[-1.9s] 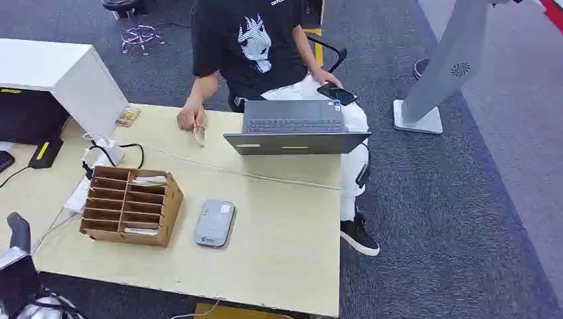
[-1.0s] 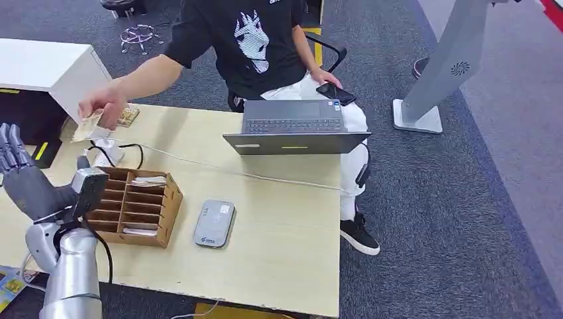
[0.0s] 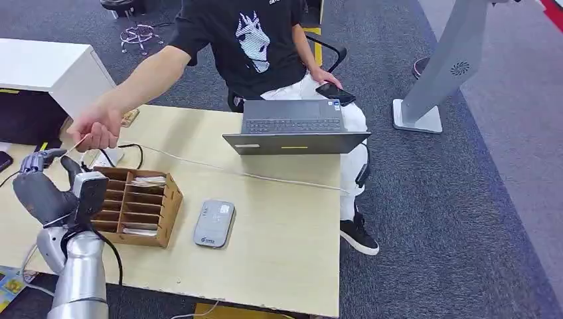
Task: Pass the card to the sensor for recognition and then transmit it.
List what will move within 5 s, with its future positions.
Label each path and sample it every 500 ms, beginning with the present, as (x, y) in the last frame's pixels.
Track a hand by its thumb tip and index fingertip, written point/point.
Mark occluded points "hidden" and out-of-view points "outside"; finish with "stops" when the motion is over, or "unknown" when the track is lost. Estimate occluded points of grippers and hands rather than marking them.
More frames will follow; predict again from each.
beige patterned card: (75, 146) (105, 150) (135, 154) (153, 167) (164, 185) (174, 195) (188, 201) (200, 210) (196, 209) (186, 200) (158, 173)
robot hand: (64, 159)/(63, 152) (96, 160)/(96, 152) (127, 161)/(129, 153) (146, 172)/(145, 165) (158, 189)/(154, 183) (168, 198)/(163, 191) (182, 203)/(178, 196) (193, 213)/(191, 205) (190, 212)/(187, 204) (180, 204)/(176, 195) (146, 180)/(150, 171)
human hand on the left: (69, 136)/(79, 147) (127, 126)/(130, 135) (184, 117)/(180, 122) (210, 119)/(202, 124) (211, 123)/(202, 127) (211, 122)/(202, 127) (211, 122)/(202, 127) (210, 122)/(201, 126) (210, 122)/(202, 126) (210, 122)/(202, 127) (189, 122)/(183, 127)
human hand on the right: (324, 84)/(340, 88) (329, 81)/(343, 87) (335, 78)/(346, 86) (345, 76)/(354, 87) (355, 44)/(363, 51) outside outside outside outside outside outside

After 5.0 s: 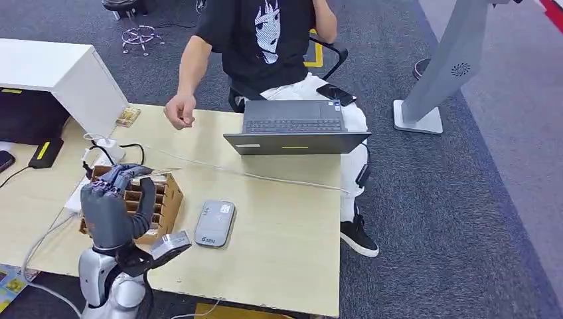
beige patterned card: (158, 173) (91, 150) (92, 139) (210, 132) (217, 130) stops
robot hand: (146, 180)/(150, 171) (83, 157)/(84, 149) (83, 169)/(57, 150) (91, 176)/(19, 145) (108, 177)/(48, 137) (101, 183)/(60, 136) (94, 188)/(71, 135) (87, 194)/(83, 135) (102, 198)/(96, 140) (117, 194)/(114, 139) (130, 177)/(142, 118)
human hand on the left: (189, 122)/(183, 127) (92, 141)/(93, 155) (99, 136)/(91, 144) (205, 125)/(197, 131) (214, 124)/(208, 130) stops

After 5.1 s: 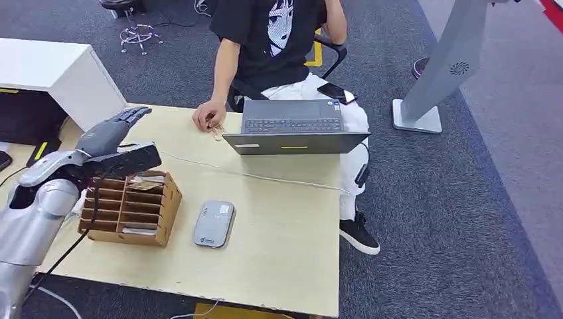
robot hand: (133, 172)/(150, 109) (135, 175)/(155, 114) (137, 179)/(157, 121) (119, 182)/(145, 125) (106, 185)/(143, 132) (123, 182)/(162, 134) (113, 190)/(148, 146) (127, 197)/(164, 151) (152, 203)/(194, 153) (154, 200)/(196, 151) (119, 207)/(163, 157)

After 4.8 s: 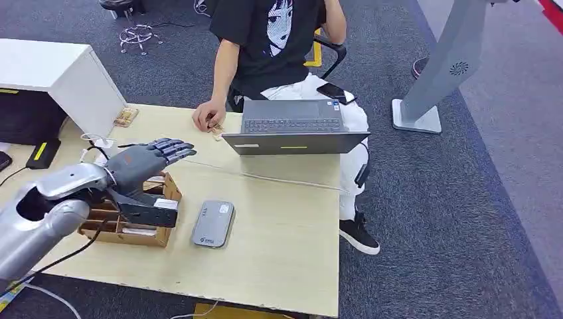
robot hand: (153, 201)/(195, 152) (80, 213)/(125, 161) (81, 232)/(123, 184) (139, 235)/(162, 189) (150, 232)/(165, 183) (163, 219)/(169, 166) (175, 205)/(173, 148) (167, 202)/(164, 146) (151, 201)/(151, 148) (151, 198)/(150, 147) (155, 193)/(154, 147)

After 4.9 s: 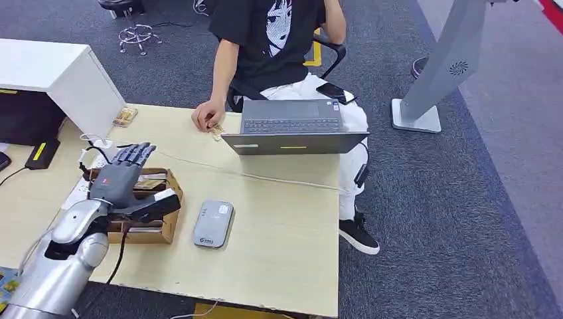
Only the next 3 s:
beige patterned card: (147, 184) (144, 177) (141, 169) (138, 162) (119, 131) (91, 153) (91, 164)
wooden slotted organizer: (133, 205) (134, 211) (136, 216) (137, 222) stops
robot hand: (157, 196)/(155, 147) (150, 184)/(149, 149) (144, 173)/(143, 150) (137, 162)/(137, 152) (117, 133)/(116, 122) (89, 159)/(84, 151) (89, 168)/(85, 160)
human hand on the left: (211, 124)/(205, 130) (211, 124)/(205, 130) (212, 124)/(205, 130) (212, 124)/(205, 130) (161, 109)/(155, 117) (89, 145)/(95, 157) (95, 161)/(100, 171)
human hand on the right: outside outside outside outside outside (319, 25)/(326, 29) (325, 78)/(336, 84)

